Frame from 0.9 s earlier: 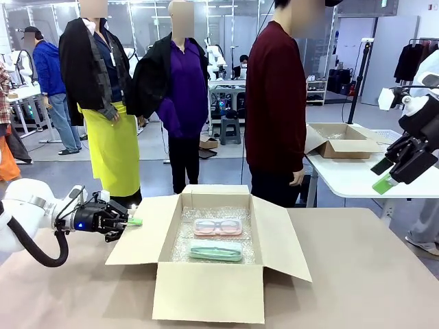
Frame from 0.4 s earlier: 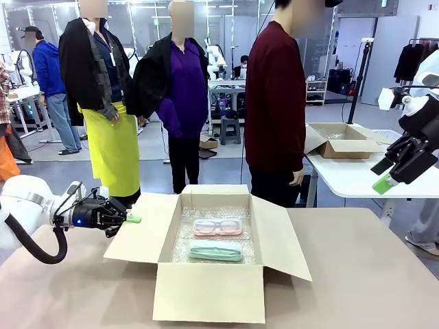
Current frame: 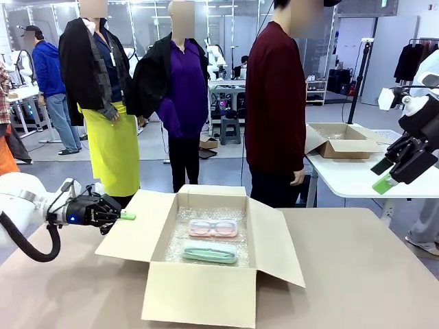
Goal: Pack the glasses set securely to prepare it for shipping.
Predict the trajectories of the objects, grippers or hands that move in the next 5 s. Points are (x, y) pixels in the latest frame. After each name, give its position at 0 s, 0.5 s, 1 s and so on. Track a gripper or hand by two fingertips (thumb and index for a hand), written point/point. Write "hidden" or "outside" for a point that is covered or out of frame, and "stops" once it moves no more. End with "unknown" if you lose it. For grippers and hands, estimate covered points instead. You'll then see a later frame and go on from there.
cardboard box with glasses cases: (204, 250) (163, 252) (119, 249) (95, 252) (80, 252) (76, 253) stops
cardboard box with only bubble wrap: (340, 141) (340, 141) (340, 141) (340, 141) (340, 142) (336, 143) (319, 158) (261, 185) (224, 220) (220, 242) (219, 248)
pink glasses case: (213, 228) (180, 229) (141, 226) (118, 228) (105, 229) stops
green glasses case: (209, 252) (171, 253) (129, 250) (104, 254) (92, 254) stops
hand on the left: (300, 183)/(292, 184) (302, 182)/(293, 184) (306, 178)/(297, 180) (324, 154)/(318, 158) (328, 145)/(330, 154) (321, 145)/(328, 154) (287, 155)/(295, 166) (217, 172)/(225, 187) (164, 200)/(157, 206) (165, 197)/(153, 201) (167, 169)/(146, 178)
hand on the right: outside outside outside (308, 116)/(312, 114) (322, 127)/(326, 125) (321, 128)/(325, 126) (324, 140)/(336, 137) (300, 168)/(310, 178) (269, 195)/(278, 195) (256, 200)/(264, 196) (280, 192)/(282, 198)
robot's left gripper: (136, 219)/(136, 220) (100, 216)/(100, 217) (52, 206)/(52, 207) (22, 213)/(22, 214) (7, 219)/(7, 221) (2, 207)/(3, 225) outside outside outside outside outside

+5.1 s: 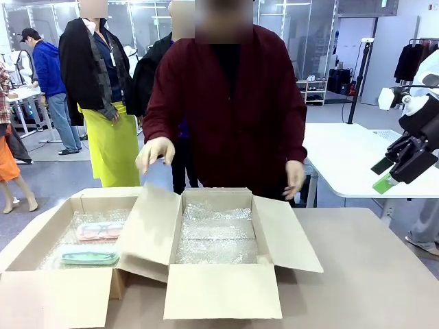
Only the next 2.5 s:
hand on the left: (167, 163)/(144, 173) (241, 162)/(240, 167) (246, 168)/(244, 174) (248, 178)/(245, 184) (244, 185)/(240, 190) (255, 182)/(249, 186)
hand on the right: (286, 190)/(287, 199) (302, 179)/(304, 182) (299, 173)/(300, 177) (289, 174)/(291, 178) (282, 170)/(285, 174) outside
robot's left gripper: outside outside (12, 174)/(19, 162) stops

